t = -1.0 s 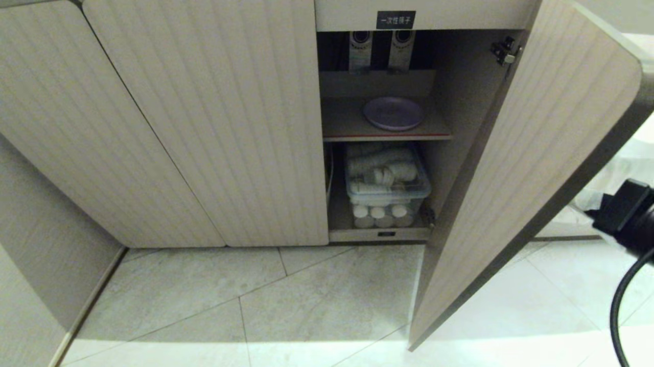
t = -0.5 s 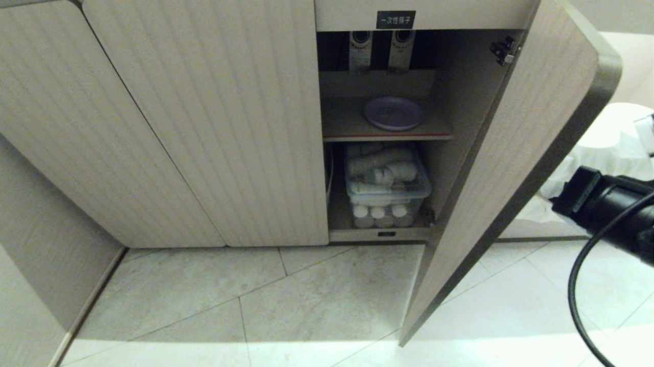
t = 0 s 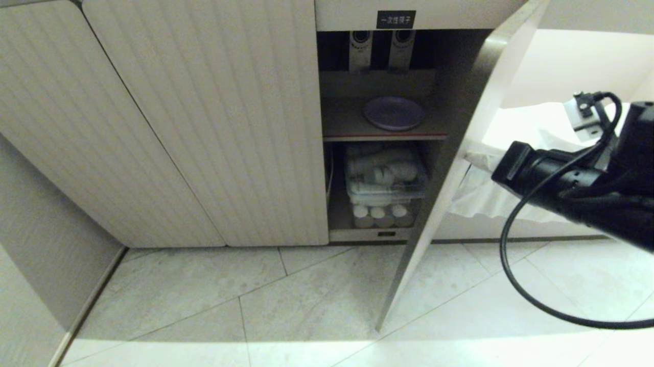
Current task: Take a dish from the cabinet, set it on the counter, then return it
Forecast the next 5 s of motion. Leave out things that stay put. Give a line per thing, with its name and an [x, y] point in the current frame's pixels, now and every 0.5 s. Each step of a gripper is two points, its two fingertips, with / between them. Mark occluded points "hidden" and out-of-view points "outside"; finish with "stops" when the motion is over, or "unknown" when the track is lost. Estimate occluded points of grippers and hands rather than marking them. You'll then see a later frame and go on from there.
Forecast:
beige ribbed cabinet door: [460, 154] [428, 126] [421, 119] [416, 116] [414, 114] [413, 112] stops
robot's right gripper: [467, 159]/[468, 160] [420, 131]/[421, 131] [423, 131]/[424, 132] [480, 145]/[481, 146] [549, 191]/[551, 191] [625, 280]/[628, 280] outside outside outside stops

